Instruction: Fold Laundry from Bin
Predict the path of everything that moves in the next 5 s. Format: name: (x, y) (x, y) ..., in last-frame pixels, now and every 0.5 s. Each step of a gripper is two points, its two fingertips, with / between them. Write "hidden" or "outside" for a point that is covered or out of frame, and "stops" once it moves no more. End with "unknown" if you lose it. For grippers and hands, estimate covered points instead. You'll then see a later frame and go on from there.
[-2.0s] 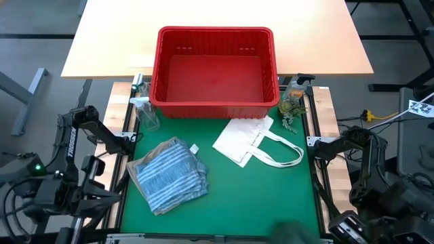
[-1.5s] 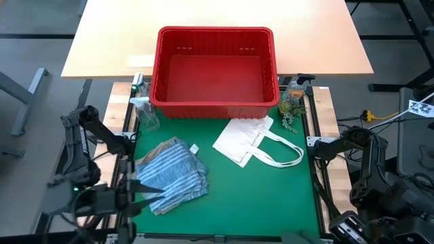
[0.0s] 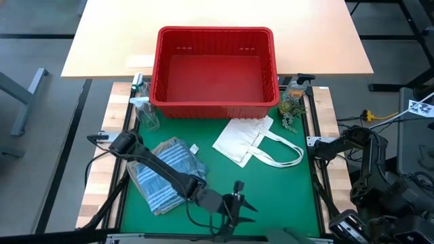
dark green button-up shirt: (288, 237) (287, 237) (286, 237) (286, 236) (287, 235) (287, 235) (288, 235) (287, 234) (286, 234) (279, 233) (247, 233)
robot's left gripper: (257, 213)/(255, 221) (257, 218)/(255, 227) (258, 218)/(254, 231) (262, 220)/(259, 233) (262, 220)/(258, 234) (264, 216)/(260, 229) (267, 211)/(263, 224) (268, 220)/(264, 230) (266, 223)/(266, 223) (246, 215)/(246, 215) (205, 228)/(205, 228)

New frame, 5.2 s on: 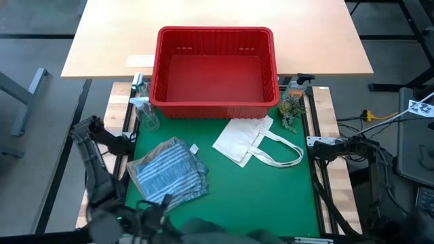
dark green button-up shirt: (224, 235) (160, 236) (190, 235) (234, 216) (234, 199) (237, 179) (237, 174) (237, 174) (237, 174) (233, 171) (233, 171)
robot's left gripper: (188, 241)/(188, 241) outside (151, 240)/(151, 240) (177, 193)/(177, 193) (182, 168)/(182, 168) (185, 140)/(185, 140) (189, 136)/(189, 136) (189, 136)/(189, 136) (186, 137)/(186, 137) (178, 129)/(178, 129) (181, 133)/(182, 134)
robot's right gripper: outside outside outside (287, 206)/(287, 206) (284, 148)/(285, 148) (292, 113)/(293, 112) stops

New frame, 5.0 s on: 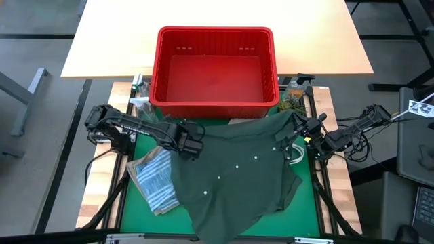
dark green button-up shirt: (233, 171) (235, 173) (238, 176) (240, 179) stops
robot's left gripper: (181, 133)/(182, 134) (184, 141)/(184, 141) (188, 162)/(188, 162) (196, 184)/(196, 184) (196, 189)/(198, 193) (199, 186)/(203, 193) (195, 179)/(199, 185) (192, 164)/(196, 170) (176, 176)/(180, 182) stops

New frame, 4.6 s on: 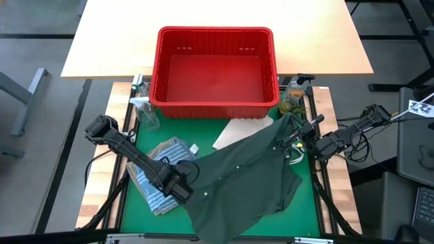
robot's right gripper: (290, 114)/(290, 114) (290, 114)/(293, 112) (293, 108)/(300, 104) (276, 131)/(278, 126) (264, 151)/(266, 146) (258, 155)/(261, 151) (271, 143)/(275, 140) (285, 136)/(290, 133) (285, 137)/(290, 134) (272, 134)/(277, 131) (268, 135)/(273, 131)

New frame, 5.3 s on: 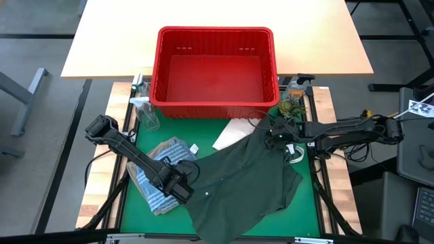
robot's left gripper: (178, 176)/(182, 182) (178, 176)/(182, 182) (178, 176)/(182, 182) (178, 178)/(182, 184) (179, 178)/(183, 185) (183, 182)/(187, 188) (182, 185)/(185, 191) (191, 192)/(194, 199) (209, 213)/(210, 221) (217, 221)/(217, 229) (217, 219)/(217, 228)
robot's right gripper: (267, 133)/(271, 130) (266, 136)/(268, 134) (266, 135)/(266, 135) (274, 136)/(274, 136) (289, 145)/(289, 145) (291, 147)/(291, 147) (290, 148)/(293, 146) (290, 151)/(294, 146) (283, 171)/(285, 165) (294, 200)/(292, 192) (291, 204)/(289, 196)

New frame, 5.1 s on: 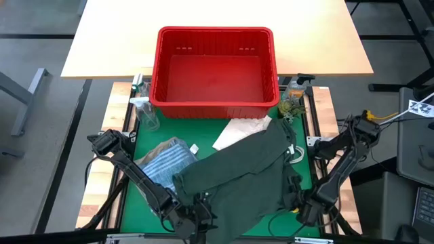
dark green button-up shirt: (239, 180) (239, 180) (239, 180) (239, 180) (239, 180) (238, 179) (235, 176) (229, 170) (231, 168) (233, 166) (233, 164)
robot's left gripper: (217, 219)/(217, 228) (218, 219)/(218, 227) (219, 224)/(218, 233) (217, 242)/outside (220, 239)/outside (218, 242)/(218, 242) (211, 228)/(211, 228) (199, 200)/(199, 200) (184, 183)/(184, 183) (181, 178)/(181, 178) (178, 173)/(178, 173)
robot's right gripper: (290, 203)/(288, 195) (287, 201)/(286, 196) (285, 201)/(285, 201) (286, 203)/(286, 202) (287, 203)/(287, 203) (287, 203)/(287, 203) (279, 174)/(279, 174) (270, 138)/(270, 138) (264, 133)/(264, 133) (269, 134)/(269, 134) (268, 128)/(268, 128)

